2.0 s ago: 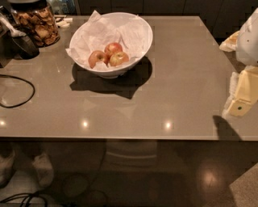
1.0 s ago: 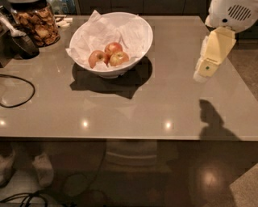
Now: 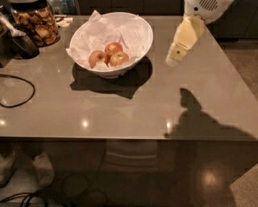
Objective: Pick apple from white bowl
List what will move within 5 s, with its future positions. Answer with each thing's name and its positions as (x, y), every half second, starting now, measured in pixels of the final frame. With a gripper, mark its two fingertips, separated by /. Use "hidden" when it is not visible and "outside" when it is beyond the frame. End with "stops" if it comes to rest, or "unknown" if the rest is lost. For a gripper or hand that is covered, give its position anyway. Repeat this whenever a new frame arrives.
robot gripper: (171, 65)/(168, 61) (158, 57)/(156, 53) (147, 51)/(145, 48) (137, 48)/(135, 45) (128, 49)/(127, 45) (122, 49)/(121, 45) (119, 48)/(119, 44) (118, 51)/(119, 46) (118, 56)/(119, 50) (117, 60)/(119, 53) (117, 63)/(119, 55)

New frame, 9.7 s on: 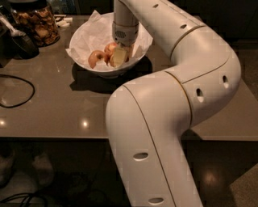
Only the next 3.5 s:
yellow-red apple: (119, 60) (119, 60) (119, 59) (119, 55) (120, 51) (119, 45) (115, 36) (112, 29)
robot gripper: (118, 68)/(121, 56) (118, 67)/(121, 56) (119, 67)/(121, 55) (119, 64)/(122, 53) (121, 61)/(123, 50) (120, 57)/(122, 46) (117, 49)/(118, 39) (114, 42)/(115, 33)

